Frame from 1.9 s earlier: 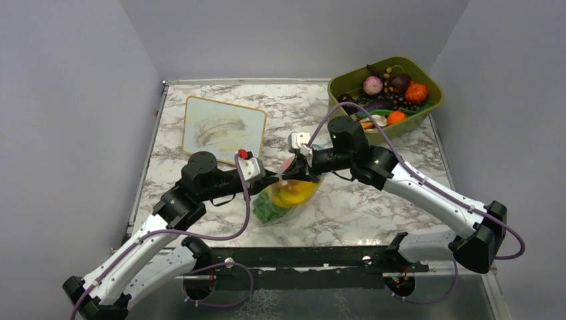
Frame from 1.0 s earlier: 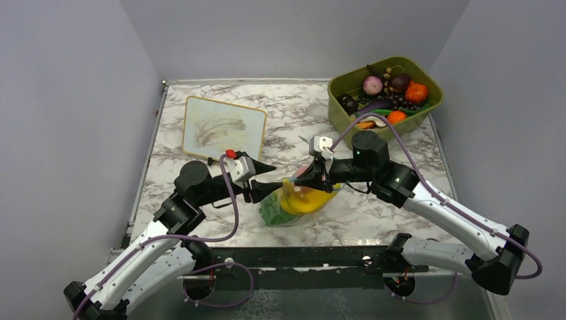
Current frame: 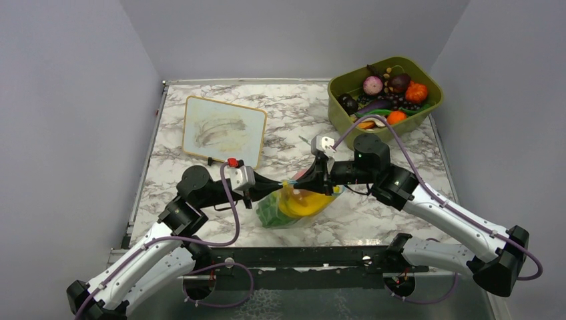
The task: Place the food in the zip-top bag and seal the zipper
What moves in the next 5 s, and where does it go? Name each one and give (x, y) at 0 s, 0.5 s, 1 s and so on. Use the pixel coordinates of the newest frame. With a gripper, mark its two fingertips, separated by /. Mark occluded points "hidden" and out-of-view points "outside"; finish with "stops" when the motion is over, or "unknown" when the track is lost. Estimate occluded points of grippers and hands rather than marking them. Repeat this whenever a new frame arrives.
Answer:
robot's right gripper: (294, 186)/(294, 184) (291, 193)/(291, 181) (285, 191)/(284, 183) (282, 188)/(282, 186) (285, 187)/(285, 185) (291, 186)/(291, 184) (293, 188)/(293, 186) (289, 188)/(289, 186) (290, 186)/(290, 184) (297, 186)/(297, 184) (299, 189)/(299, 187)

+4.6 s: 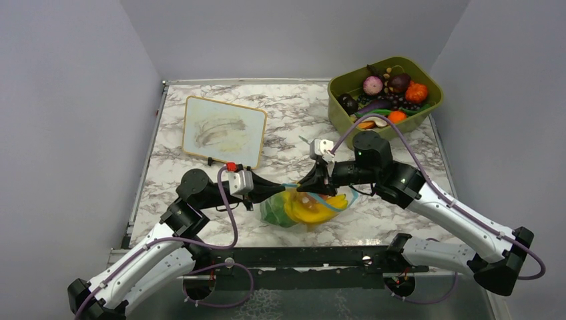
clear zip-top bag with toy food: (306, 206) (304, 208) (302, 210) (300, 209) (298, 208) (298, 206) (299, 203) (299, 200) (302, 194) (313, 194) (318, 202)
robot's left gripper: (285, 185)/(285, 185) (283, 175)/(286, 186) (288, 178)/(289, 186) (289, 186)/(289, 186) (286, 185)/(286, 185) (282, 182)/(282, 182) (278, 178)/(278, 178) (269, 172)/(269, 172) (259, 166)/(259, 166) (250, 158)/(250, 158) (250, 153)/(257, 166)
robot's right gripper: (298, 186)/(298, 184) (298, 190)/(298, 188) (295, 190)/(294, 188) (293, 190)/(293, 188) (293, 190)/(293, 189) (293, 190)/(293, 188) (293, 187)/(293, 185) (295, 184)/(296, 182) (303, 179)/(304, 177) (322, 179)/(323, 178) (325, 190)/(325, 188)

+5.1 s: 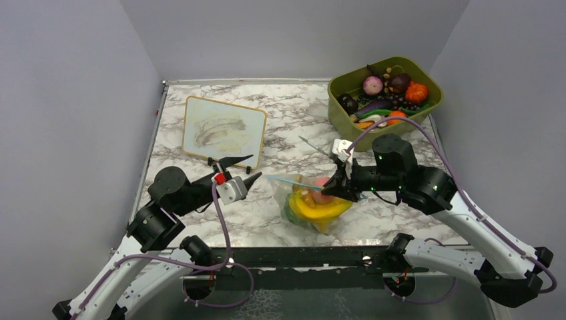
clear zip-top bag with toy food: (313, 202) (301, 199) (294, 198) (291, 201) (289, 200) (288, 194) (288, 196) (280, 202) (272, 208) (279, 206) (292, 198)
robot's left gripper: (255, 156)/(262, 171) (279, 172)/(281, 193) (287, 179)/(287, 188) (288, 184)/(288, 189) (286, 185)/(286, 185) (278, 180)/(278, 180) (275, 177)/(275, 178) (271, 177)/(271, 177) (265, 190)/(265, 190) (258, 155)/(268, 172) (248, 153)/(264, 172)
robot's right gripper: (322, 190)/(322, 188) (304, 187)/(304, 186) (294, 187)/(293, 185) (291, 186)/(291, 184) (292, 187)/(292, 185) (311, 184)/(311, 182) (324, 178)/(324, 176) (321, 186)/(322, 184) (312, 203)/(313, 202) (318, 193)/(319, 192) (337, 190)/(338, 190)

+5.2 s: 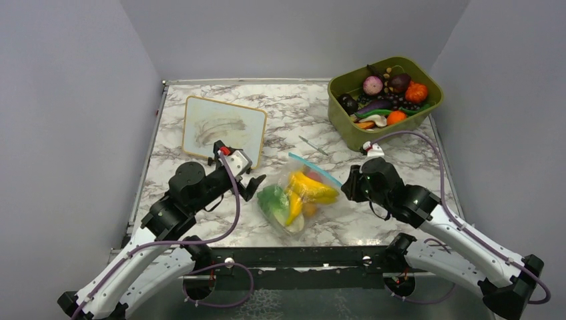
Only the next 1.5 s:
robot's left gripper: (244, 150)/(265, 174) (233, 149)/(259, 164) (222, 140)/(251, 148) (218, 139)/(247, 147)
robot's right gripper: (343, 186)/(349, 186) (336, 169)/(362, 167) (352, 150)/(377, 149) (355, 151)/(379, 150)

